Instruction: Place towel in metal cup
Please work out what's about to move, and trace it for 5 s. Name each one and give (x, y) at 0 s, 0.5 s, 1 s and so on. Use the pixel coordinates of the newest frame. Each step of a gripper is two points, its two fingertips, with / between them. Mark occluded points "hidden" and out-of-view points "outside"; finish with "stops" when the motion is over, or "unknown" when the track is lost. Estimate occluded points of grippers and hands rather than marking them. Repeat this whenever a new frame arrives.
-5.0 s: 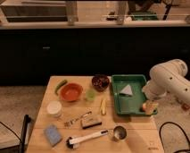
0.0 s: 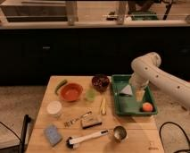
robot's right gripper: (138, 100)/(130, 82) (138, 99)/(130, 82) (138, 98)/(130, 81) (138, 98)/(130, 81) (137, 98)/(130, 82) (138, 98)/(131, 82) (139, 99)/(132, 83) (137, 97)/(130, 81) (134, 96)/(127, 80) (132, 95)/(126, 80) (132, 95)/(126, 80)

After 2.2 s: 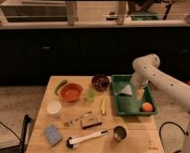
robot's right gripper: (138, 98)/(131, 82) (138, 99)/(132, 83) (138, 98)/(131, 82) (135, 97)/(128, 81) (133, 95)/(126, 80) (132, 95)/(126, 80) (132, 95)/(126, 80) (131, 95)/(126, 80) (131, 96)/(127, 82) (130, 94)/(128, 86) (130, 91)/(129, 90)

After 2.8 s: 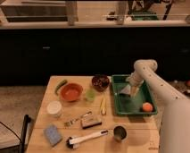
folded gray towel: (126, 91) (127, 91) (128, 90) (128, 90) (129, 90) (130, 90) (130, 90) (131, 90) (131, 89) stops
robot's right gripper: (132, 95)/(126, 80) (131, 95)/(126, 80) (131, 96)/(126, 81) (130, 96)/(127, 84) (129, 92)/(129, 89) (131, 91)/(131, 90) (133, 90)/(133, 89) (134, 90)/(134, 89) (135, 89)/(135, 88) (136, 89)/(136, 88) (137, 90)/(136, 89)

